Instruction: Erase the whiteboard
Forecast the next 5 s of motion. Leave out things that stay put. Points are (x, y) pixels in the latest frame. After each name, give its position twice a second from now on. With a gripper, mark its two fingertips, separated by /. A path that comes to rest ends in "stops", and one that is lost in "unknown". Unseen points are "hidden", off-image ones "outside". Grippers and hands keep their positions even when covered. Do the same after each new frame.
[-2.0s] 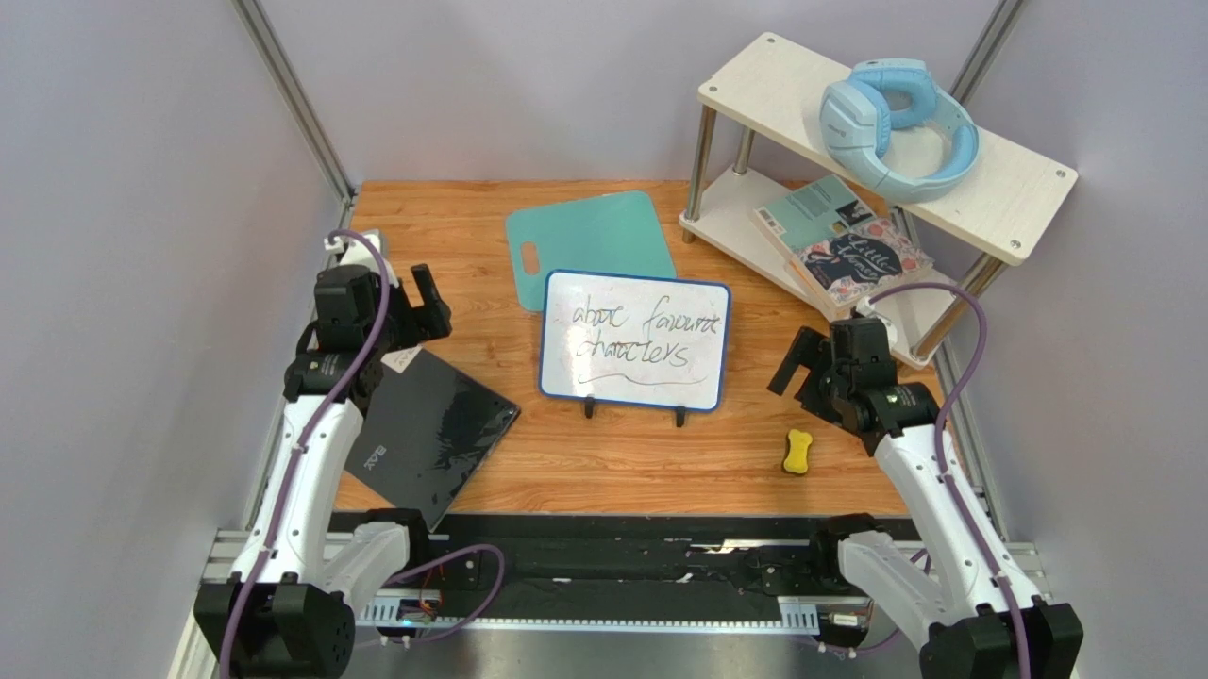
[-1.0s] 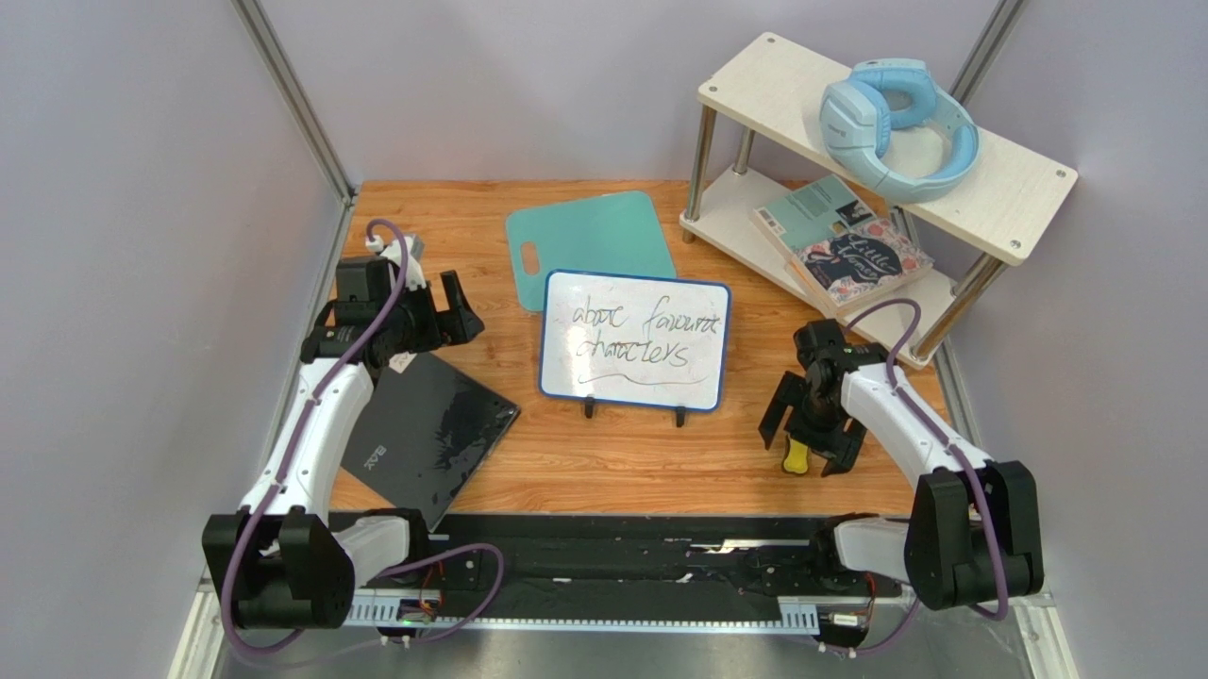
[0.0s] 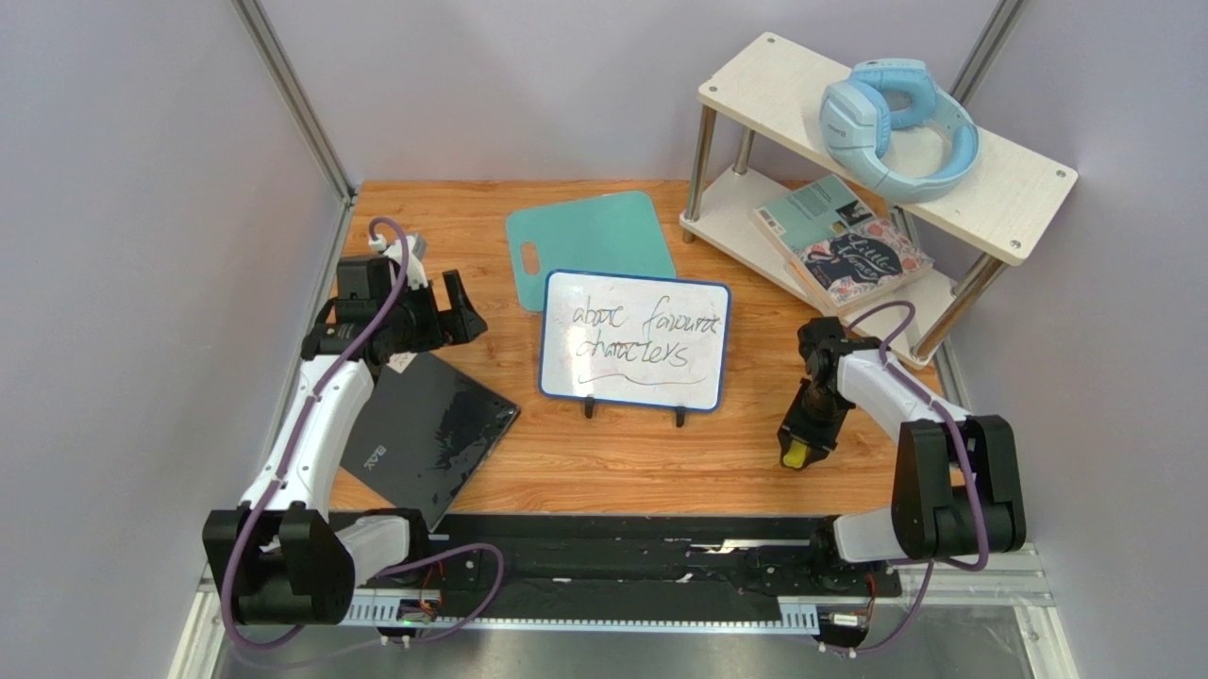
yellow eraser: (797, 449) (785, 438) (768, 432) (761, 428) (763, 427) (764, 422) (750, 397) (718, 379) (702, 356) (703, 335) (701, 315)
robot's left gripper: (438, 333)/(484, 324) (442, 337)/(487, 328) (445, 345)/(489, 334) (448, 345)/(491, 335) (448, 346)/(492, 336) (453, 343)/(496, 336) (499, 323)/(526, 312) (543, 281)/(564, 276) (564, 289)/(575, 287) stops
robot's right gripper: (786, 454)/(801, 461) (774, 441)/(788, 448) (754, 437)/(773, 444) (749, 427)/(777, 437) (750, 429)/(771, 435) (756, 425)/(768, 429) (740, 394)/(751, 398) (709, 383)/(720, 385) (693, 359)/(704, 361) (698, 333)/(709, 334) (700, 314)/(711, 314)

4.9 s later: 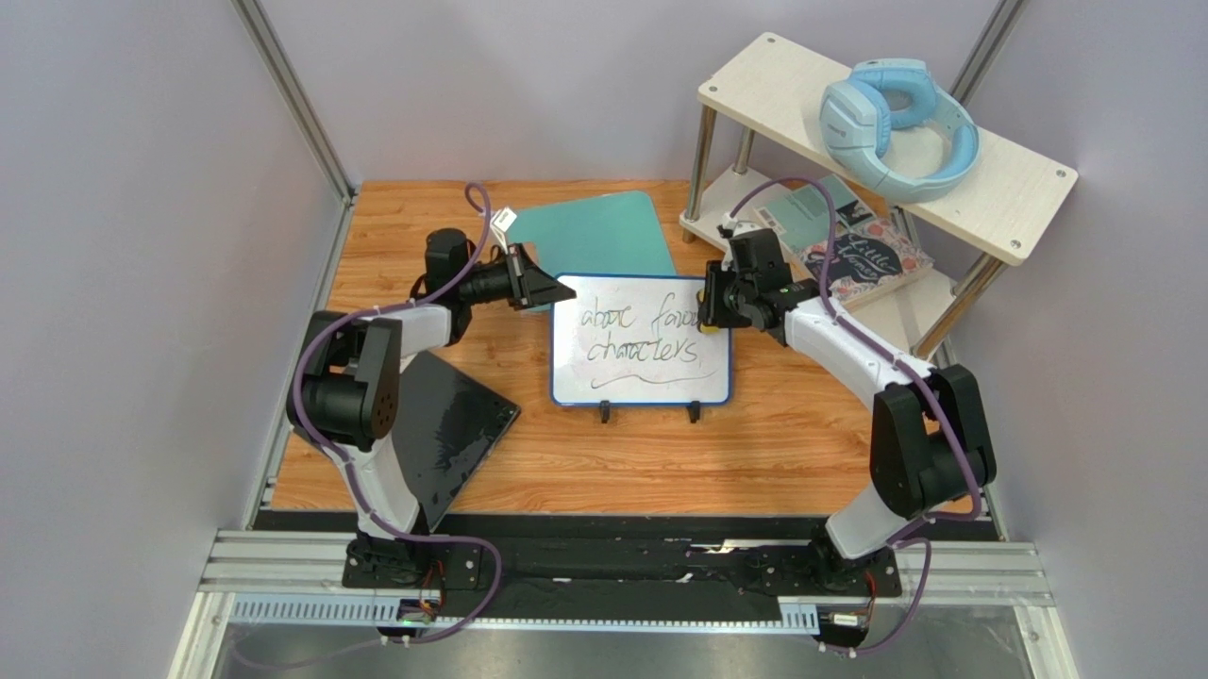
yellow eraser: (708, 315) (652, 313) (675, 308) (661, 315) (581, 339) (634, 333) (606, 357) (594, 372) (589, 386) stops
robot's right gripper: (701, 316)/(713, 316) (646, 318)/(657, 316) (671, 310)/(682, 310) (653, 318)/(664, 316) (576, 340)/(588, 336) (645, 333)/(657, 331) (608, 358)/(618, 350) (597, 370)/(605, 361) (593, 375)/(600, 365) (589, 384)/(595, 373) (586, 394)/(593, 384)

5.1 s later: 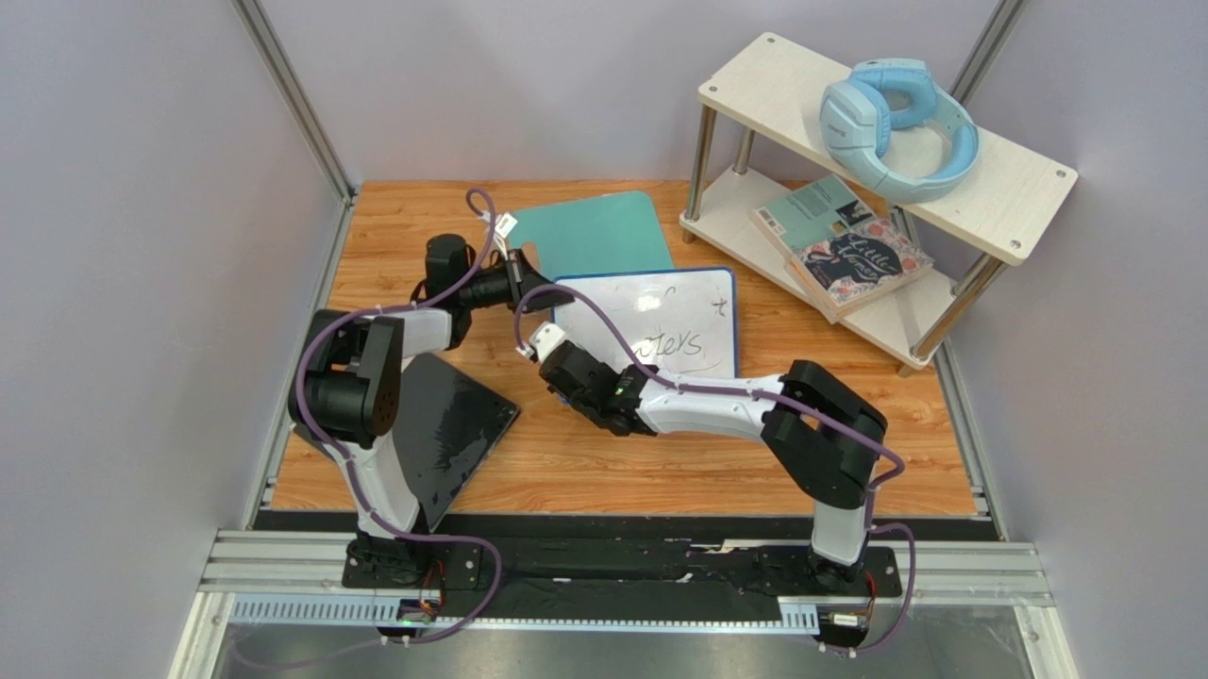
blue-framed whiteboard: (646, 336) (646, 304) (646, 302) (644, 300) (644, 300) (642, 298) (642, 298) (642, 298) (642, 298) (640, 296) (635, 291)
yellow eraser: (591, 387) (610, 357) (628, 340) (643, 316) (693, 277) (687, 272) (628, 297) (664, 283) (701, 281) (673, 298) (620, 295)
robot's right gripper: (592, 388)/(600, 379) (620, 364)/(631, 359) (636, 350)/(647, 345) (652, 330)/(664, 326) (708, 293)/(719, 291) (690, 280)/(701, 277) (627, 304)/(638, 299) (689, 276)/(701, 274) (699, 304)/(711, 302) (674, 314)/(685, 310) (616, 308)/(627, 304)

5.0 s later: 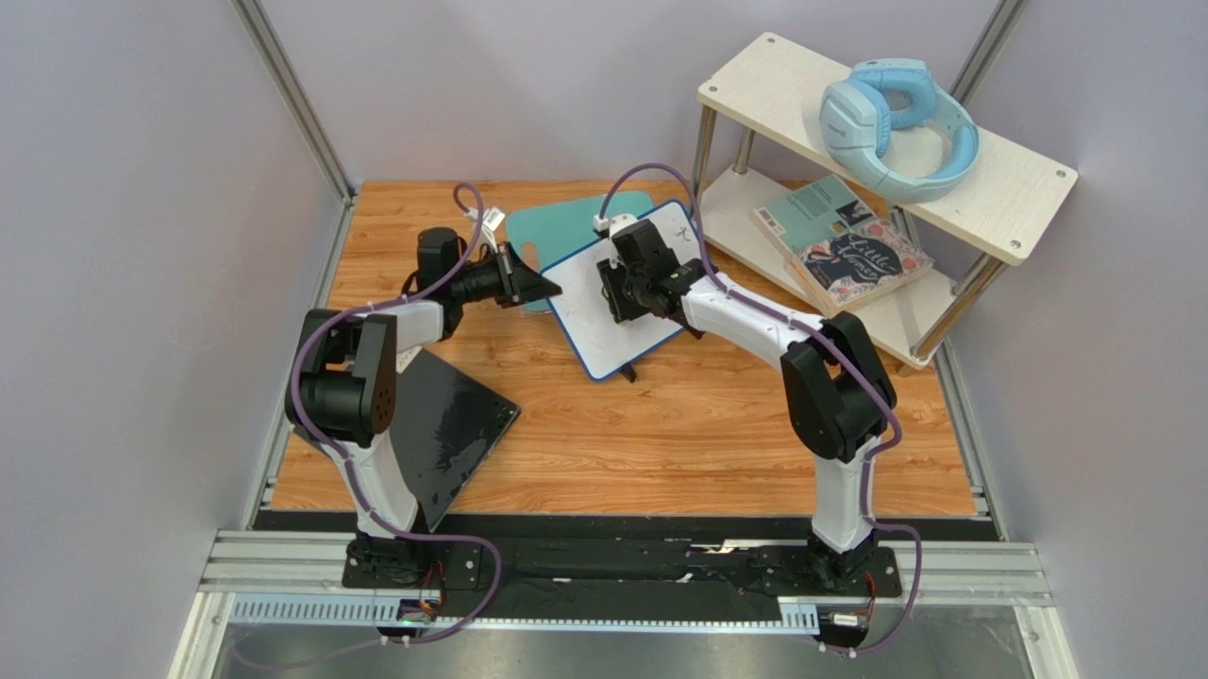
blue-framed whiteboard: (634, 290) (634, 277) (634, 277) (634, 277) (629, 286) (612, 281) (588, 294) (574, 297) (574, 299) (574, 307) (571, 310)
yellow eraser: (615, 294) (641, 267) (676, 254) (706, 314) (678, 354) (681, 345) (683, 343) (681, 350) (679, 357) stops
robot's left gripper: (561, 290)/(561, 290) (561, 286)/(561, 286) (562, 287)/(562, 287) (562, 289)/(562, 289) (557, 294)/(557, 294) (543, 268)/(543, 268) (514, 286)/(514, 286) (495, 290)/(495, 290) stops
robot's right gripper: (617, 307)/(627, 303) (654, 263)/(665, 262) (673, 262)/(684, 260) (702, 313)/(713, 311) (665, 363)/(675, 358) (675, 349)/(686, 344) (678, 345)/(690, 341) (673, 348)/(684, 344) (672, 361)/(684, 357) stops

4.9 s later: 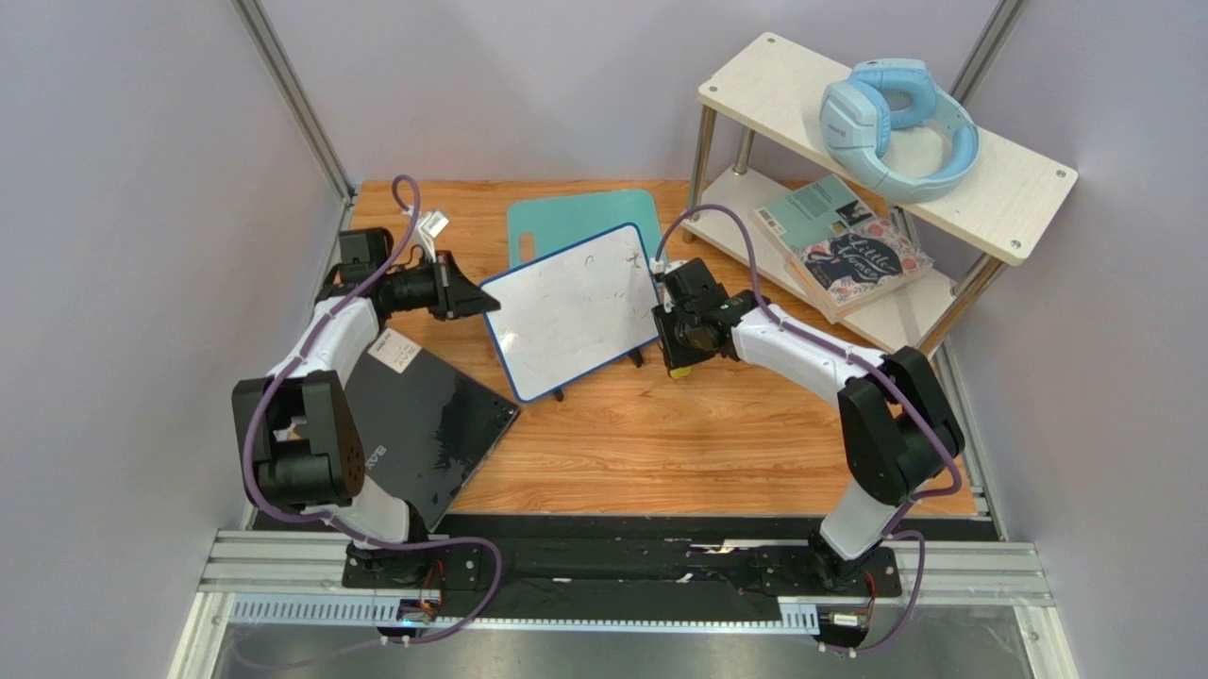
yellow eraser: (678, 360) (677, 360) (671, 352) (643, 310) (620, 262) (599, 249) (584, 281) (549, 296) (564, 234) (575, 228) (545, 249)
robot's left gripper: (498, 303)/(498, 303) (491, 276)/(491, 276) (502, 313)/(502, 313) (492, 321)/(492, 321) (489, 333)/(489, 333) stops
robot's right gripper: (669, 362)/(681, 358) (668, 362)/(679, 359) (663, 355)/(674, 352) (641, 314)/(652, 311) (613, 270)/(625, 268) (596, 243)/(607, 242) (592, 289)/(603, 287) (543, 309)/(553, 305) (555, 230)/(566, 228) (575, 229)/(586, 229) (531, 262)/(542, 260)

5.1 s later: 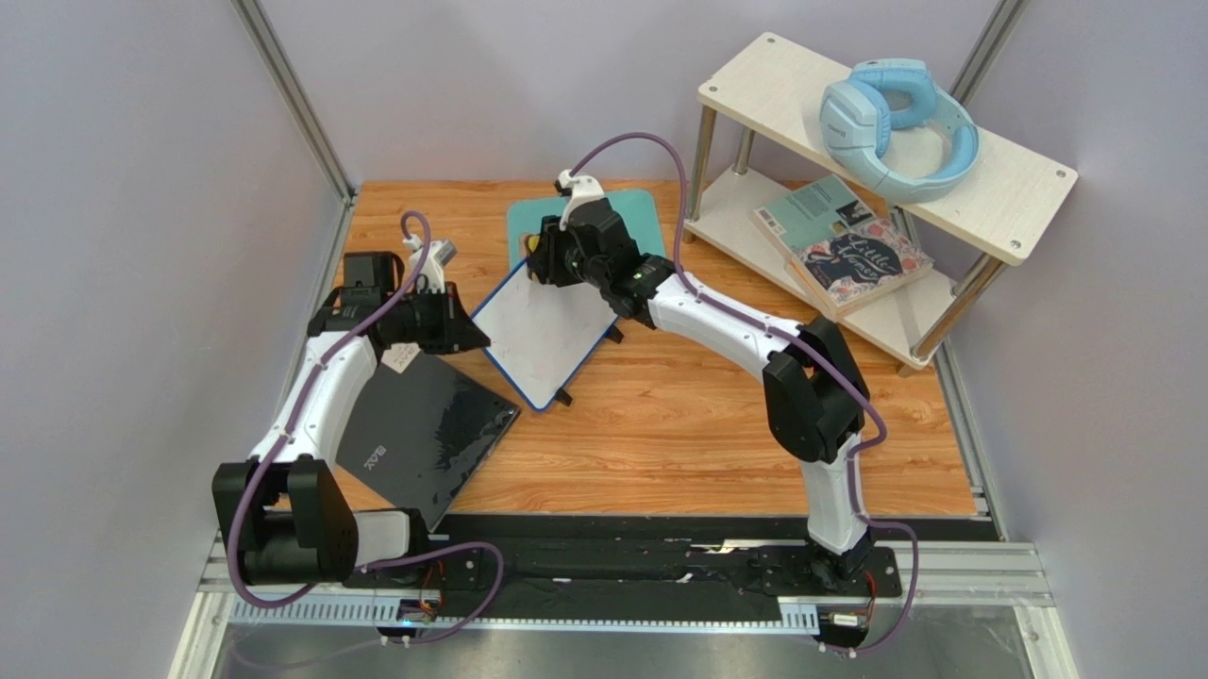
yellow eraser: (536, 255) (597, 218) (597, 238) (585, 232) (569, 203) (589, 225) (579, 219) (568, 212) (581, 237) (579, 227) (572, 206)
robot's right gripper: (536, 259)/(547, 257) (597, 215)/(607, 216) (592, 250)/(602, 251) (579, 234)/(589, 235) (560, 208)/(569, 209) (585, 228)/(593, 231) (572, 221)/(580, 224) (560, 207)/(568, 211) (577, 243)/(585, 246) (572, 225)/(580, 229) (568, 208)/(575, 212)

